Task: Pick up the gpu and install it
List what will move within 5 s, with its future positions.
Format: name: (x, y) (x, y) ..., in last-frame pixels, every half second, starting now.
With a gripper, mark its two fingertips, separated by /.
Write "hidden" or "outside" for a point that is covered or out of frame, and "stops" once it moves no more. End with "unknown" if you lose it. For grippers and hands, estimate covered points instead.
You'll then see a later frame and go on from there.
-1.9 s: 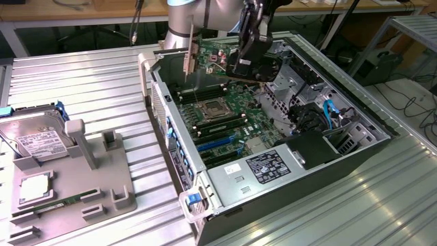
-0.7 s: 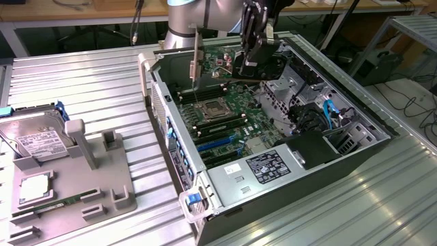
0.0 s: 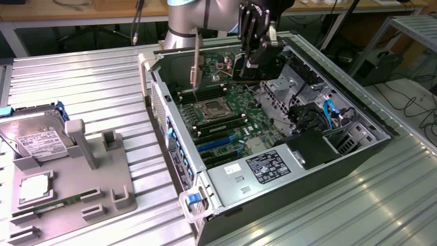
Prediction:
green graphics card with black cooler: (236, 65) (235, 67) (235, 68) (234, 69) (233, 71) (233, 72) (232, 73) (231, 75) (231, 77) stops
gripper: (244, 70)/(246, 76) (243, 71)/(246, 77) (242, 72)/(246, 78) (241, 72)/(245, 78) (240, 73)/(245, 80) (240, 75)/(244, 81) (239, 77)/(244, 83) (239, 78)/(243, 84) (238, 80)/(243, 86) stops

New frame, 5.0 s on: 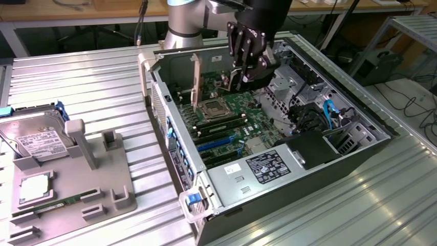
green graphics card with black cooler: (231, 80) (229, 89) (227, 98) (223, 108) (217, 119) (214, 126) stops
gripper: (238, 83)/(242, 89) (237, 86)/(241, 92) (235, 93)/(239, 99) (230, 107)/(234, 113) (221, 128)/(224, 134) (221, 127)/(224, 133) (222, 129)/(225, 135) (221, 130)/(225, 135) (221, 131)/(224, 136) stops

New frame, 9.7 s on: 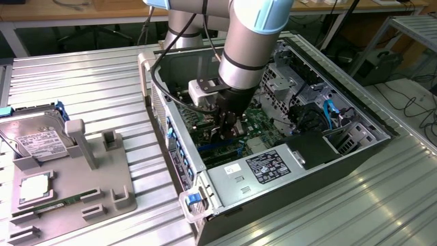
gripper: (217, 135)/(220, 140) (217, 135)/(220, 141) (216, 136)/(220, 142) (216, 137)/(219, 143) (216, 137)/(219, 143) (215, 139)/(218, 145) (215, 139)/(218, 145) (215, 137)/(219, 145) (217, 130)/(221, 138) (219, 123)/(223, 132) (220, 121)/(224, 129)

